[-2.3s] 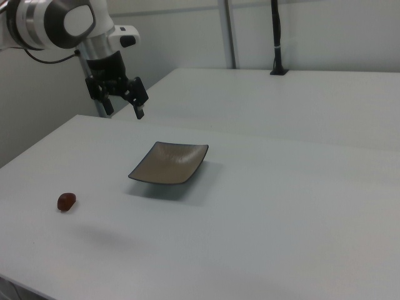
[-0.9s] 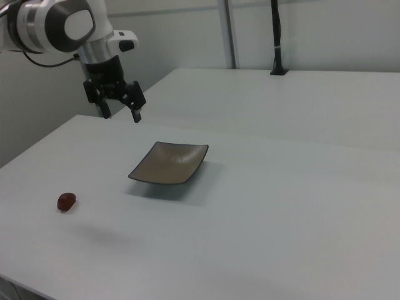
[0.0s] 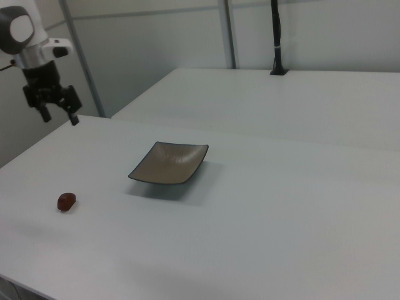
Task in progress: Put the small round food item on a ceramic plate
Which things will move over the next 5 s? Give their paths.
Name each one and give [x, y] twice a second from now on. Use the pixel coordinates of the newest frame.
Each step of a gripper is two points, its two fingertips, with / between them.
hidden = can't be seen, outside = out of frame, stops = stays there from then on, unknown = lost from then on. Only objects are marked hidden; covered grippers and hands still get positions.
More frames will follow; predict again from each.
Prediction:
small reddish-brown food item: [66, 202] [66, 202] [66, 202] [66, 202] [66, 202] [66, 202] [69, 198] [72, 193] [82, 175] [98, 148] [121, 139]
gripper: [76, 124]/[50, 122] [59, 150]/[34, 148] [68, 169]/[44, 166] [73, 181]/[51, 176] [76, 194]/[54, 191] [80, 203]/[60, 200] [75, 207]/[63, 205] [74, 204]/[66, 203] [85, 176]/[77, 176] [101, 149]/[92, 149] [128, 145]/[118, 146]

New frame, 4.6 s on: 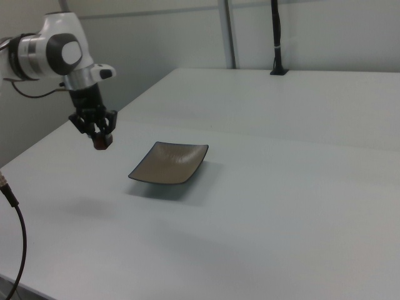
small reddish-brown food item: [102, 141] [129, 139] [146, 143] [161, 150] [169, 158] [171, 164] stops
gripper: [108, 146]/[99, 146] [136, 143]/[127, 144] [161, 143]/[152, 143] [171, 153]/[162, 154] [176, 162]/[167, 162] [178, 167]/[167, 167] [184, 159]/[160, 160] [172, 139]/[146, 140] [150, 123]/[122, 120] [140, 118]/[112, 114] [137, 121]/[109, 116]

